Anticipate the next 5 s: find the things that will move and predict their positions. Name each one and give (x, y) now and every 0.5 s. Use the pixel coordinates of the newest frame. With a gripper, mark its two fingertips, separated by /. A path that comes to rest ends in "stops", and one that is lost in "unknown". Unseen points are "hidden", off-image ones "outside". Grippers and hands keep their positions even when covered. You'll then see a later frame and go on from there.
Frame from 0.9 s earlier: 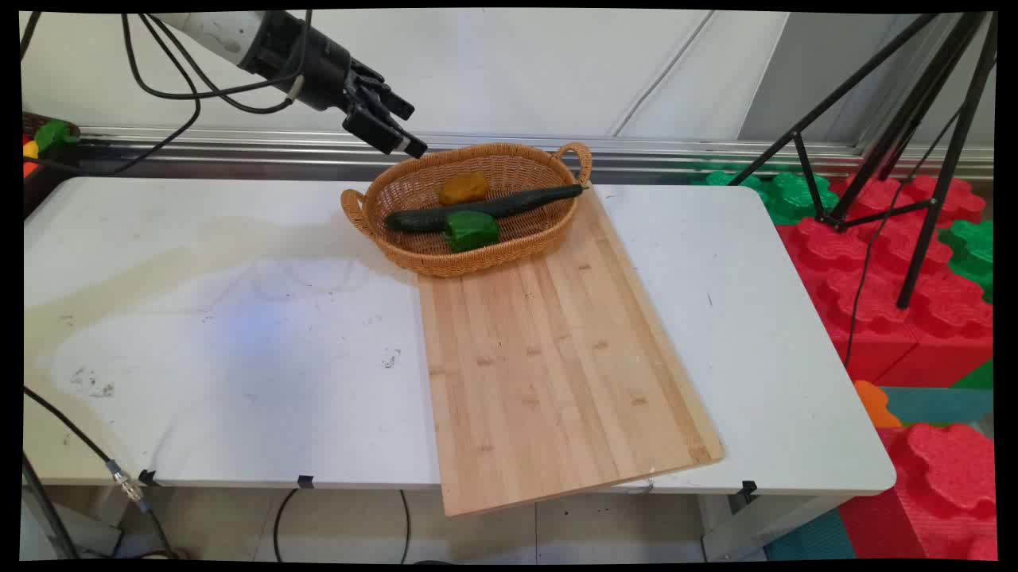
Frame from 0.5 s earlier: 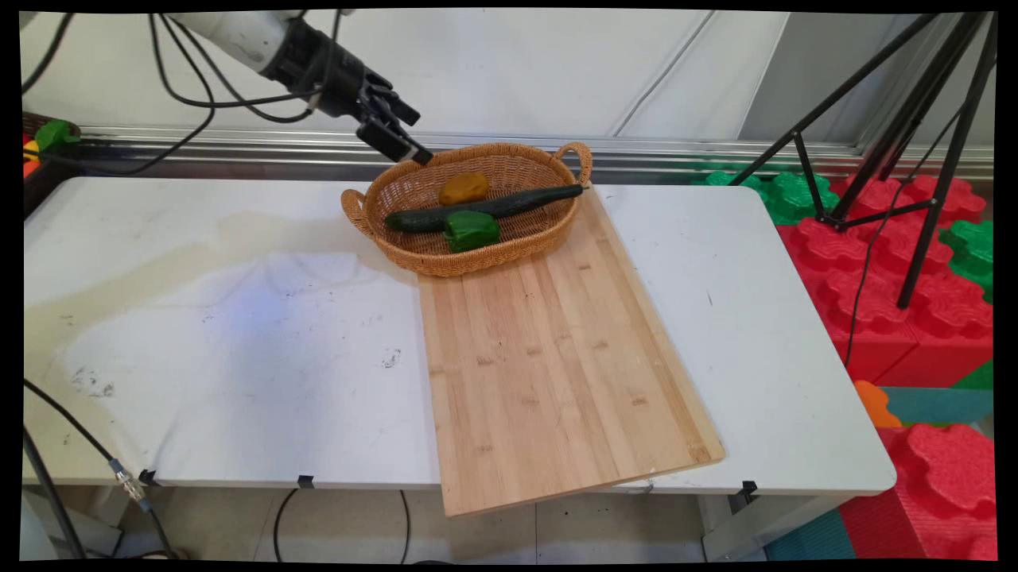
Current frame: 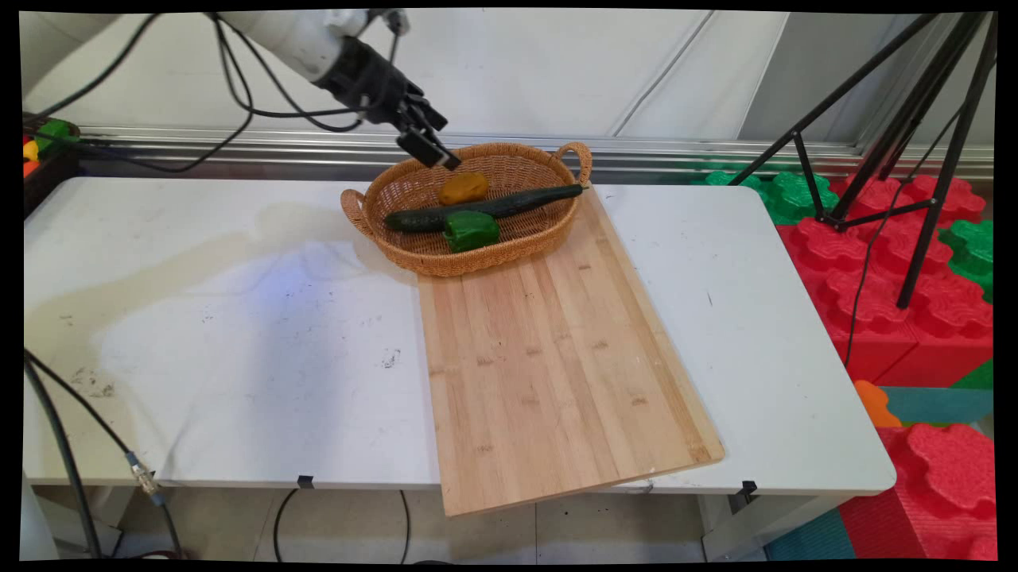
dark green cucumber: (482, 208) (482, 208) (482, 208) (482, 208) (483, 206) (486, 199) (489, 189) (494, 164) (491, 150) (491, 166) (499, 205)
black robot gripper: (456, 165)/(444, 124) (485, 185)/(472, 145) (494, 195)/(483, 163) (502, 205)/(492, 181) (508, 211)/(500, 192) (511, 203)/(503, 183) (514, 192)/(506, 173) (518, 168)/(510, 149) (514, 153)/(506, 133) (514, 169)/(506, 148) (523, 209)/(516, 187)

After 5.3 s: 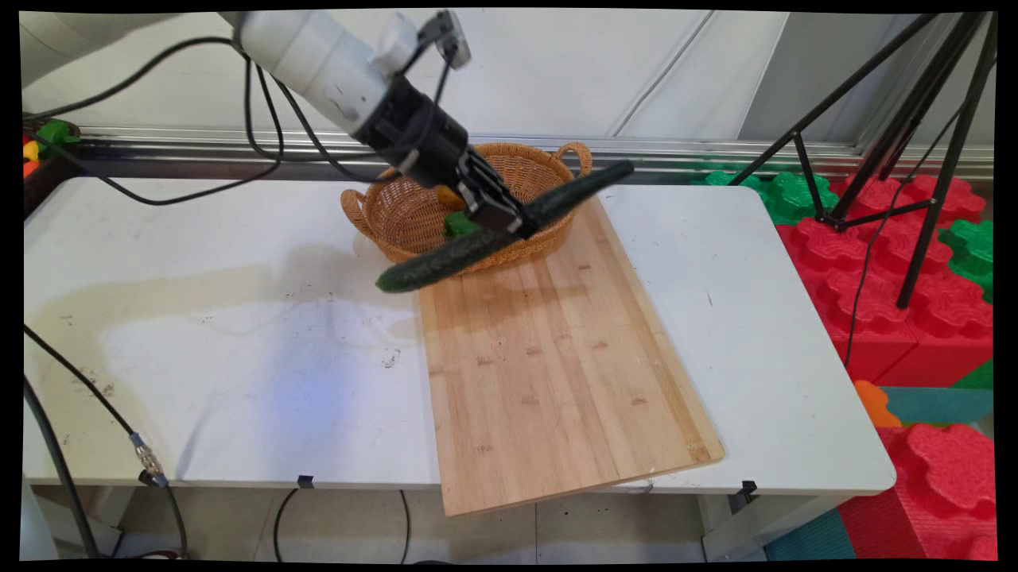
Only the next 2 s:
dark green cucumber: (504, 230) (513, 277) (523, 310) (534, 332) (538, 348)
black robot gripper: (530, 235)/(523, 213) (540, 282)/(534, 260) (551, 315)/(544, 294) (565, 330)/(558, 307) (569, 337)/(560, 307)

